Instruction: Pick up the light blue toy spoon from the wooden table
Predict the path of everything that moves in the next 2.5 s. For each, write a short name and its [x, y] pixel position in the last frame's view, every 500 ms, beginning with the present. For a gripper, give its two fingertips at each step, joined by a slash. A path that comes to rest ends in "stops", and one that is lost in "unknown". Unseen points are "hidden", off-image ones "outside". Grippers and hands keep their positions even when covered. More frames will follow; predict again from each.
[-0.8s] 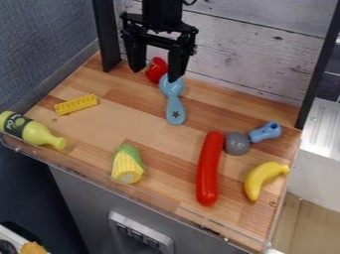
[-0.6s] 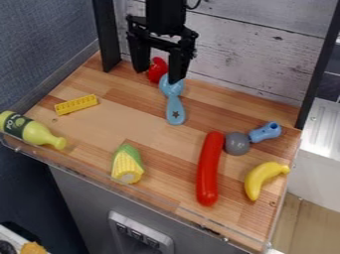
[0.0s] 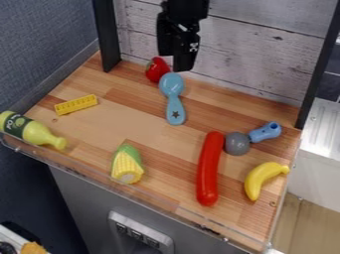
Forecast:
light blue toy spoon: [173, 98] [173, 97] [170, 94] [167, 95] [162, 98] [159, 100]
black robot gripper: [167, 55]/[181, 70] [175, 58]/[183, 74] [169, 74]/[182, 89] [165, 84]/[180, 97] [163, 89]/[177, 102] [161, 93]/[174, 105]

